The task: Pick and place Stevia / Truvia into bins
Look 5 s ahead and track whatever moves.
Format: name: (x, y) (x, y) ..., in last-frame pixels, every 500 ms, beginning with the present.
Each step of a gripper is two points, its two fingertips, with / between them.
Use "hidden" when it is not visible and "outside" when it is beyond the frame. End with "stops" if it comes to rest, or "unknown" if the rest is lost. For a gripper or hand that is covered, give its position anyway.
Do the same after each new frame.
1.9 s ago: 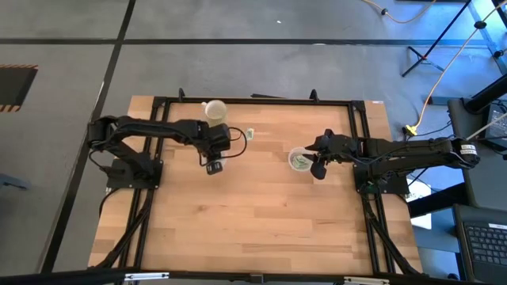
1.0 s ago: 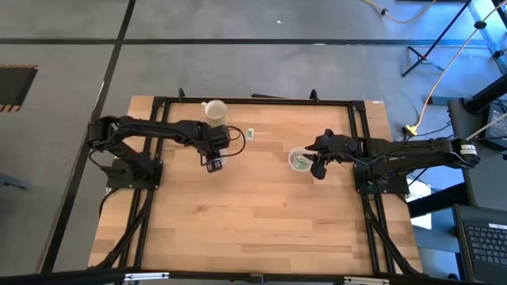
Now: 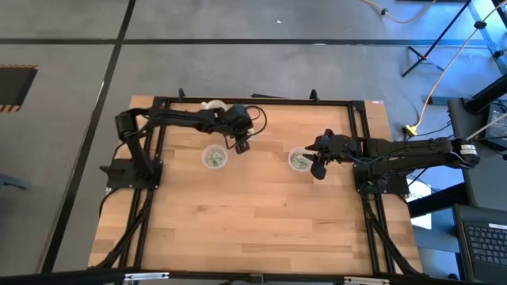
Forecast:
robot's left gripper: (248, 134)/(249, 138) (250, 135)/(251, 139) (249, 137)/(250, 140) (249, 136)/(251, 139) (248, 132)/(250, 136) (248, 135)/(250, 138) (249, 135)/(249, 136) (248, 142)/(248, 142) (219, 152)/(219, 152) (213, 155)/(213, 155) (215, 153)/(217, 156)

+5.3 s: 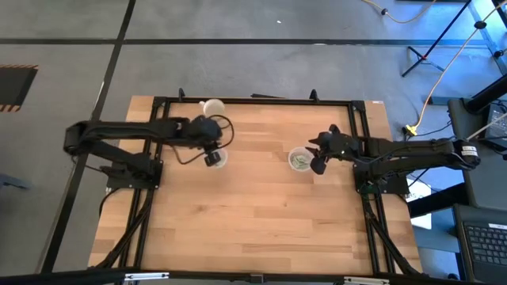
robot's left gripper: (219, 141)/(220, 144) (210, 138)/(211, 141) (197, 139)/(198, 142) (194, 139)/(195, 142) (199, 141)/(200, 144) stops
robot's right gripper: (305, 148)/(309, 142) (310, 146)/(313, 140) (317, 147)/(319, 141) (326, 146)/(328, 140) (327, 145)/(328, 139) (323, 146)/(325, 140) stops

